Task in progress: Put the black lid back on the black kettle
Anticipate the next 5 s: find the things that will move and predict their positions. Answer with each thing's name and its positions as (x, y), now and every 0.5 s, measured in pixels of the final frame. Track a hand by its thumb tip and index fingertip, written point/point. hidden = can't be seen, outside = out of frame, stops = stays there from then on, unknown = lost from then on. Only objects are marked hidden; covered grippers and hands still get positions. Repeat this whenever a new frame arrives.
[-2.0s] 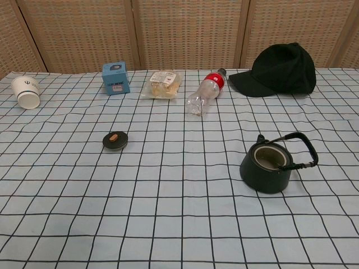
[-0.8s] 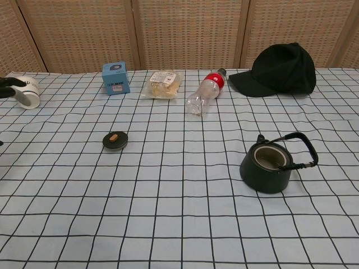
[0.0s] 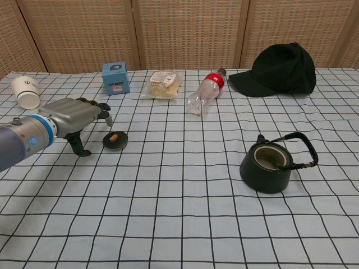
black kettle lid with wooden knob: (116, 141) (119, 139) (131, 138) (148, 130) (182, 135) (189, 146) stops
left robot hand: (90, 154)/(111, 126) (113, 150)/(131, 129) (126, 149)/(141, 129) (144, 141)/(158, 122) (177, 147)/(190, 127) (171, 155)/(194, 108) (61, 131)/(89, 69) outside outside outside outside
right robot hand: outside outside outside outside outside outside outside outside (279, 150)/(245, 93) (231, 158)/(207, 112) (199, 160)/(185, 126)

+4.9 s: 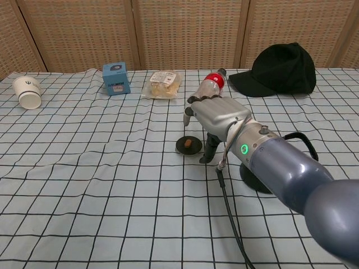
black kettle lid with wooden knob: (189, 146) (189, 146) (189, 146) (187, 147) (188, 134) (209, 125) (246, 128) (263, 135) (277, 144) (276, 149) (275, 154)
right robot hand: (201, 161)/(186, 125) (194, 158)/(183, 131) (193, 159)/(183, 133) (192, 159)/(183, 136) (193, 147)/(183, 123) (214, 140)/(203, 113) (252, 144)/(239, 116) (268, 150)/(255, 122) (283, 159)/(268, 131) (281, 163)/(269, 134) (284, 165)/(268, 134)

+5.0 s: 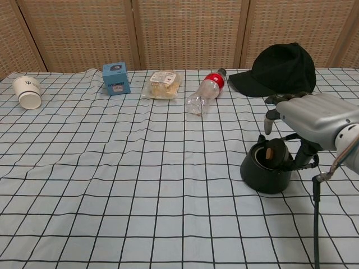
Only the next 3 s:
right robot hand: (284, 165)/(268, 134) (285, 163)/(265, 133) (289, 156)/(269, 137) (297, 156)/(279, 147) (305, 161)/(287, 149) (312, 156)/(290, 123) (317, 152)/(292, 108)

